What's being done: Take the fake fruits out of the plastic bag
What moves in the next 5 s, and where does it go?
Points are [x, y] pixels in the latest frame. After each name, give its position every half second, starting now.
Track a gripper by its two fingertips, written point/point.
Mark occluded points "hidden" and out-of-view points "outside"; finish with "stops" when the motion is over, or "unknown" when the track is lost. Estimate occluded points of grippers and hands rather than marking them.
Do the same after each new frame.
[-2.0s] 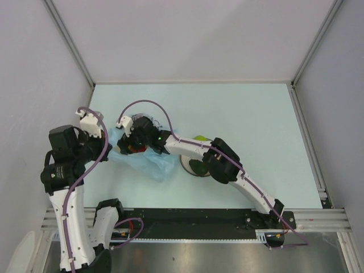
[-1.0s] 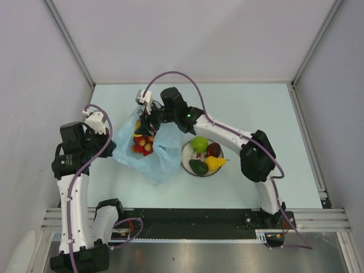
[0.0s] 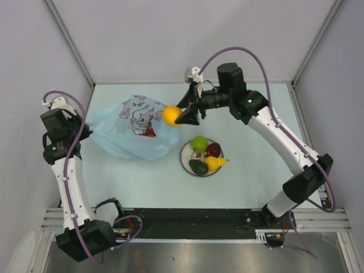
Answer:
light blue plastic bag: [135, 128] [135, 130] [136, 135] [137, 137] [137, 139] [137, 138] [139, 138] [129, 107] [129, 110] [140, 144] [141, 136]
yellow-orange citrus fruit: [172, 116] [191, 147] [189, 158] [188, 159] [191, 161] stops
red lychee bunch: [146, 135] [144, 138] [143, 140] [142, 141] [141, 142] [142, 142] [141, 142] hidden hidden [135, 145] [135, 139]
green apple: [199, 144] [199, 144] [201, 144] [199, 144] hidden [188, 144] stops
dark green avocado: [198, 167] [198, 167] [201, 168] [201, 168] [206, 162] stops
yellow pear: [214, 163] [214, 163] [214, 163] [214, 161] [211, 152] [212, 148] stops
dark red apple: [214, 150] [214, 150] [214, 150] [212, 148] hidden [201, 140] [201, 140] [201, 140] [201, 140] [201, 140] hidden
robot's left gripper: [88, 127]/[88, 127] [86, 127]/[86, 127] [93, 130]/[93, 130] [96, 130]/[96, 130] [97, 131]/[97, 131] [98, 131]/[98, 131] [101, 129]/[101, 129] [92, 100]/[92, 100] [79, 90]/[79, 90] [105, 157]/[105, 157] [109, 145]/[109, 145]
robot's right gripper: [175, 122]/[176, 109] [191, 151]/[192, 140] [189, 162]/[187, 151] [187, 164]/[186, 153] [187, 171]/[185, 155] [176, 152]/[177, 133] [137, 136]/[140, 120] [153, 131]/[161, 117] [146, 102]/[157, 87] [140, 151]/[147, 133] [156, 124]/[163, 107]

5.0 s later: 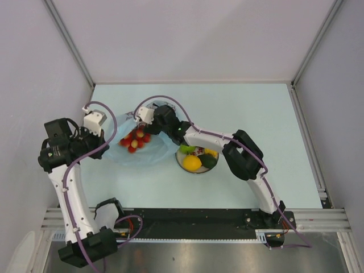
light blue plastic bag: [141, 136] [144, 135] [146, 134] [148, 133] [147, 133] [146, 133] [146, 134] [144, 138] [142, 145] stops
red lychee bunch: [135, 139] [136, 139] [137, 138] [137, 138] [137, 138] [137, 138] [137, 139] [137, 143] [137, 149] stops
robot's left gripper: [109, 146]/[109, 146] [119, 138]/[119, 138] [121, 139]/[121, 139] [123, 140]/[123, 140] [122, 138]/[122, 138] [124, 142]/[124, 142] [123, 140]/[123, 140] [114, 139]/[114, 139] [117, 152]/[117, 152] [115, 155]/[115, 155] [115, 156]/[115, 156]
robot's right gripper: [155, 125]/[162, 108] [151, 123]/[156, 110] [147, 126]/[154, 113] [151, 123]/[158, 114] [150, 127]/[156, 118] [144, 122]/[152, 114] [148, 123]/[148, 123] [147, 133]/[147, 133] [135, 137]/[145, 126] [131, 139]/[142, 127] [136, 134]/[146, 127]

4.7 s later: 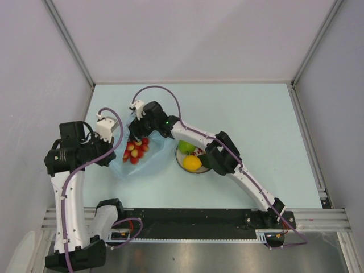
light blue plastic bag: [142, 147] [142, 146] [143, 146] [144, 146] [146, 146] [148, 143] stops
dark purple plum: hidden hidden [136, 130] [138, 131] [140, 133] [150, 149] [185, 146] [200, 145] [199, 148] stops
robot's left gripper: [115, 156]/[115, 156] [116, 155]/[116, 155] [116, 155]/[116, 155] [117, 155]/[117, 155] [118, 150]/[118, 150] [122, 142]/[122, 142] [123, 140]/[123, 140] [124, 142]/[124, 142] [124, 145]/[124, 145] stops
robot's right gripper: [131, 138]/[142, 127] [138, 132]/[147, 125] [134, 130]/[144, 122] [136, 132]/[142, 126] [137, 138]/[142, 132] [149, 156]/[149, 148] [186, 151]/[187, 140] [198, 148]/[200, 139] [196, 156]/[201, 142] [196, 144]/[198, 141] [199, 147]/[199, 147]

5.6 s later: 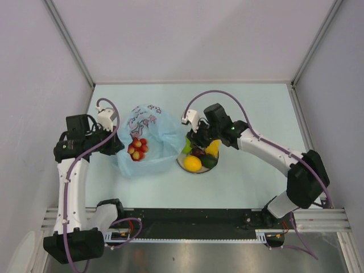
light blue plastic bag: [148, 142] [146, 140] [140, 109] [141, 119] [143, 133] [142, 128] [143, 131] [144, 135] [147, 136] [139, 126] [132, 134]
red lychee bunch: [137, 149] [137, 146] hidden hidden [142, 132] [141, 129] [141, 130] [149, 138] [150, 140] [151, 107] [179, 112]
robot's left gripper: [124, 146]/[124, 146] [122, 143]/[122, 143] [107, 90]/[107, 90] [111, 155]/[111, 155] [111, 156]/[111, 156] [115, 146]/[115, 146] [117, 146]/[117, 146] [115, 144]/[115, 144] [114, 141]/[114, 141] [96, 117]/[96, 117] [95, 125]/[95, 125]
robot's right gripper: [190, 146]/[194, 138] [153, 134]/[158, 125] [164, 89]/[170, 84] [140, 123]/[145, 117] [140, 130]/[150, 120] [142, 116]/[152, 111] [136, 119]/[138, 118] [144, 128]/[144, 128] [144, 136]/[144, 136] [145, 98]/[145, 98] [180, 99]/[180, 99]

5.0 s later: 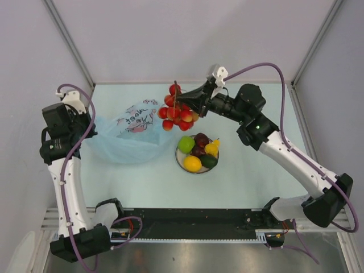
red lychee bunch: [177, 109] [203, 145] [202, 143] [199, 147] [202, 148] [201, 149] [200, 149] stops
robot's left gripper: [94, 125]/[94, 125] [101, 128]/[101, 128] [102, 129]/[102, 129] [102, 129]/[102, 129] [102, 130]/[102, 130] [103, 130]/[103, 130] [102, 130]/[102, 130] [103, 130]/[103, 130] [103, 130]/[103, 130] [103, 130]/[103, 130] [91, 132]/[110, 127]
robot's right gripper: [178, 96]/[178, 96] [199, 134]/[199, 134] [197, 133]/[197, 133] [197, 137]/[197, 137] [197, 138]/[199, 136] [195, 138]/[195, 138] [194, 139]/[196, 137] [191, 142]/[198, 133] [189, 141]/[200, 129] [188, 140]/[199, 128] [195, 105]/[208, 96]

